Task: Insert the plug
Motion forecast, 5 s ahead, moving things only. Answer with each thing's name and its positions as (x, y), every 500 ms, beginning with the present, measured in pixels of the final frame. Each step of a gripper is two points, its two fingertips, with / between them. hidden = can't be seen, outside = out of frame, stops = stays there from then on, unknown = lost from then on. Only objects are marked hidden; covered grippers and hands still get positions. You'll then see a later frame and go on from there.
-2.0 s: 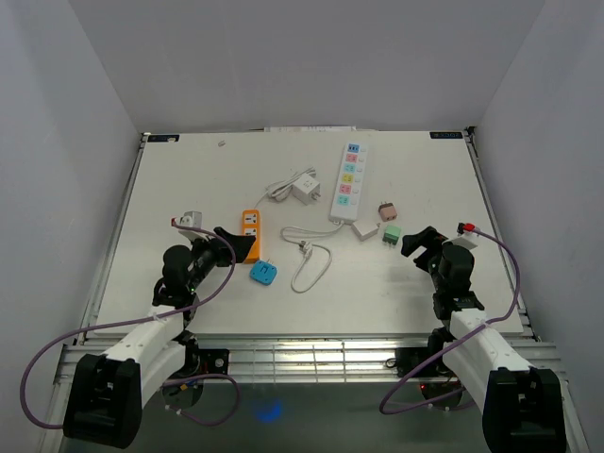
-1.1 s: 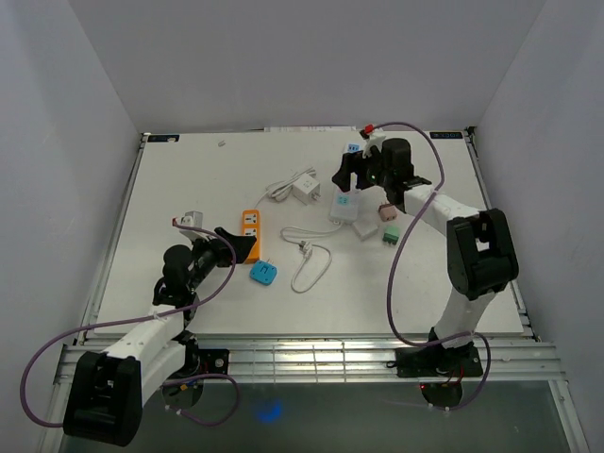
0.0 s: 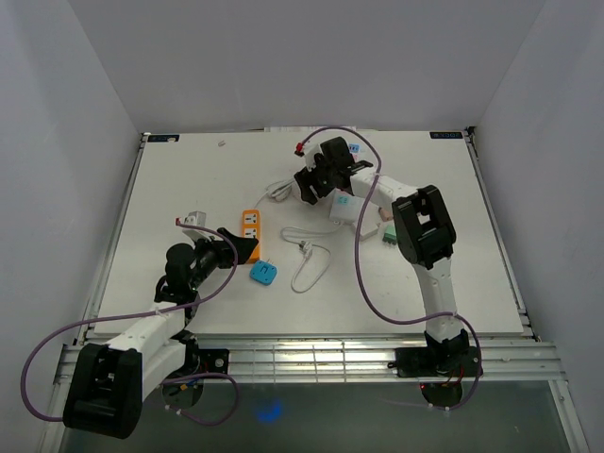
white cube adapter: (306, 190) (306, 202) (300, 216) (296, 224) (294, 231) (293, 233) (292, 233) (291, 233) (281, 227) (264, 225) (261, 217)
robot's left gripper: (237, 241)/(257, 239) (239, 243)/(258, 239) (253, 231)/(268, 222) (262, 228)/(276, 216) (277, 228)/(292, 217) (287, 232)/(299, 223) (288, 232)/(298, 225) (287, 230)/(298, 225) (268, 216)/(283, 223) (260, 217)/(273, 235) (248, 208)/(259, 227)
robot's right gripper: (302, 199)/(316, 186) (307, 209)/(319, 196) (302, 227)/(313, 210) (297, 236)/(307, 217) (295, 244)/(303, 223) (294, 244)/(303, 224) (294, 246)/(303, 222) (293, 246)/(305, 217) (310, 229)/(331, 204) (320, 219)/(343, 198) (319, 220)/(341, 199)

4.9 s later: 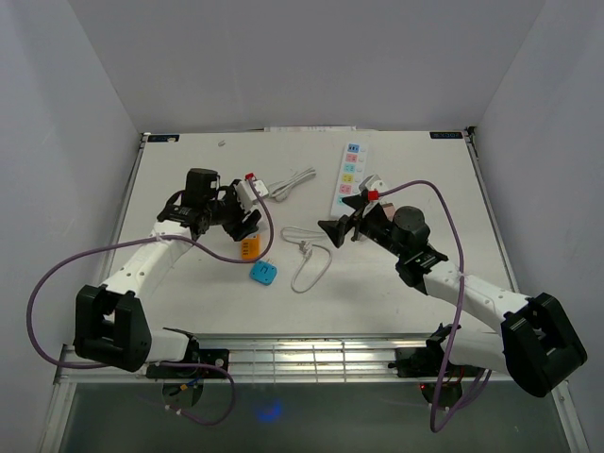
white cube adapter: (255, 223) (276, 203) (300, 187) (317, 182) (308, 179) (293, 159) (285, 150) (284, 151) (285, 153) (289, 166) (300, 188)
white power strip with coloured sockets: (349, 182) (349, 182) (349, 182) (349, 182) (349, 182) (349, 182) (349, 182) (350, 182) (342, 197) (335, 228) (333, 245)
small white charger: (365, 229) (365, 229) (365, 229) (365, 229) (365, 229) (365, 229) (365, 229) (367, 231) hidden (371, 242) (371, 242)
robot's left gripper: (248, 208)/(258, 228) (268, 196)/(275, 218) (300, 166)/(303, 187) (328, 174)/(328, 194) (298, 167)/(307, 187) (273, 134)/(287, 155) (273, 137)/(288, 157) (273, 139)/(288, 159) (273, 140)/(288, 160) (281, 154)/(293, 173) (301, 178)/(311, 196)
robot's right gripper: (319, 220)/(341, 199) (335, 207)/(361, 194) (349, 202)/(376, 195) (364, 200)/(391, 200) (340, 200)/(366, 200) (333, 202)/(360, 203) (336, 201)/(362, 205) (335, 206)/(362, 212) (333, 225)/(360, 228) (329, 273)/(357, 270) (336, 289)/(363, 283)

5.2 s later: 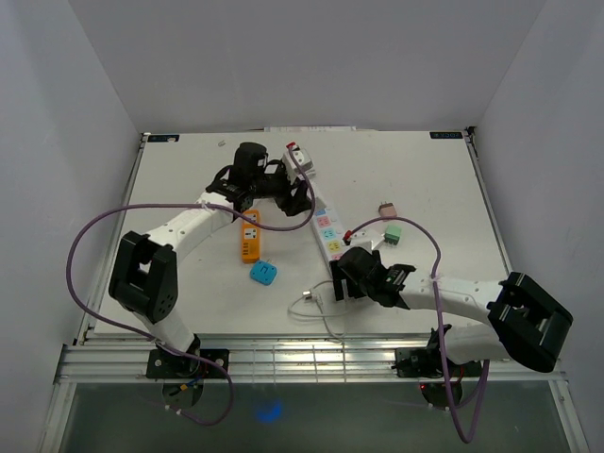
white cube adapter: (306, 196) (310, 195) (309, 196) (309, 197) (309, 202) (309, 205) (309, 206) (309, 209) (312, 210) (317, 212) (317, 215)
robot's left gripper: (305, 187)/(314, 204) (310, 189)/(321, 203) (310, 192)/(321, 206) (308, 194)/(320, 208) (309, 201)/(319, 214) (308, 199)/(319, 213) (308, 199)/(318, 214) (308, 202)/(318, 217) (309, 202)/(319, 217) (316, 201)/(326, 218) (315, 204)/(325, 221)

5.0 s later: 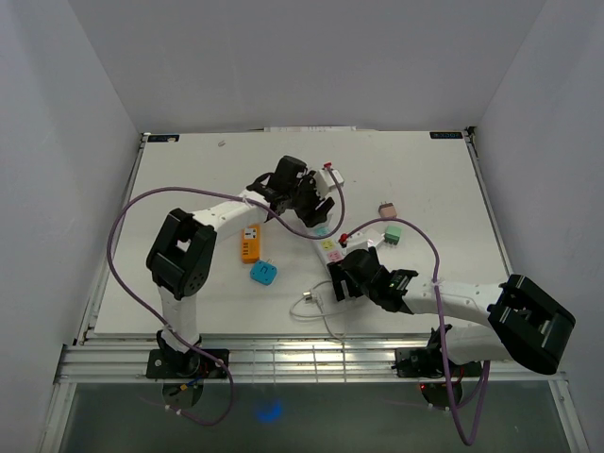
white cube adapter: (317, 214) (313, 219) (310, 221) stops
robot's left gripper: (316, 204)/(325, 220) (313, 206)/(324, 222) (311, 208)/(322, 224) (308, 209)/(320, 225) (309, 210)/(321, 225) stops
robot's right gripper: (335, 285)/(361, 274) (335, 286)/(361, 276) (336, 287)/(361, 276) (337, 288)/(362, 276) (336, 288)/(362, 275) (325, 268)/(352, 254) (338, 230)/(357, 224) (317, 212)/(326, 210) (314, 206)/(318, 205) (314, 214)/(316, 214) (313, 214)/(316, 214)

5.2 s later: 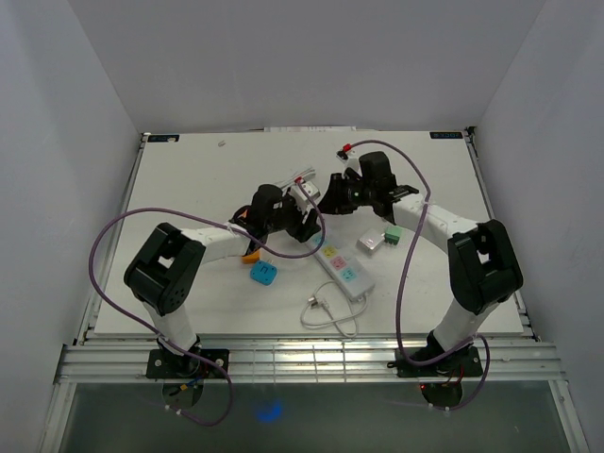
white cube adapter: (308, 226) (306, 229) (306, 230) (306, 230) (306, 230) (306, 230) (312, 215) (321, 192) (333, 178) stops
white power strip with coloured sockets: (336, 257) (335, 258) (333, 260) (331, 262) (331, 262) (331, 262) (333, 249) (336, 228) (341, 212) stops
robot's left gripper: (308, 215)/(320, 229) (307, 217)/(320, 231) (305, 219)/(318, 234) (291, 231)/(311, 247) (273, 222)/(298, 230) (237, 218)/(263, 213) (233, 219)/(260, 214) (230, 218)/(257, 214) (227, 219)/(254, 214) (230, 209)/(257, 205) (230, 210)/(257, 212)
robot's right gripper: (315, 210)/(318, 210) (313, 220)/(315, 220) (319, 218)/(326, 217) (334, 223)/(355, 216) (330, 254)/(349, 241) (301, 240)/(320, 223) (299, 234)/(315, 222) (311, 197)/(329, 191) (320, 178)/(345, 172) (331, 169)/(357, 163) (355, 199)/(383, 199)

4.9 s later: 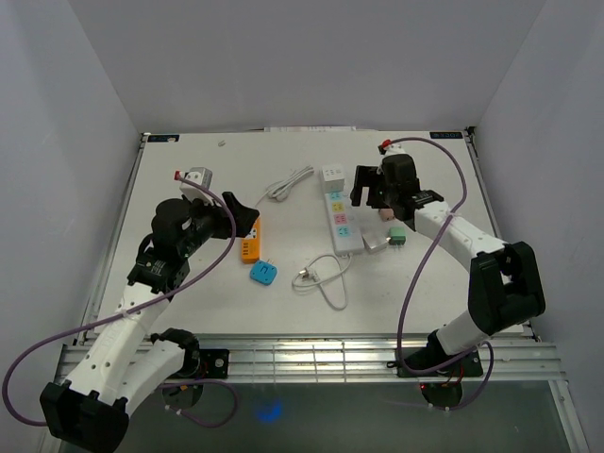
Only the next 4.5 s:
small white charger: (376, 242) (376, 242) (376, 242) hidden hidden hidden (347, 244) (339, 243) (334, 245) (327, 250)
robot's left gripper: (230, 209)/(257, 210) (233, 214)/(259, 219) (246, 223)/(269, 229) (248, 225)/(271, 232) (252, 227)/(274, 234) (264, 225)/(282, 236) (281, 212)/(293, 236) (294, 190)/(299, 225) (296, 193)/(299, 229) (302, 201)/(303, 238)
robot's right gripper: (352, 195)/(380, 196) (364, 231)/(392, 226) (364, 241)/(389, 234) (364, 245)/(388, 238) (367, 248)/(385, 242) (354, 244)/(371, 239) (347, 252)/(362, 248) (338, 249)/(351, 244) (337, 251)/(349, 246) (327, 258)/(338, 252)

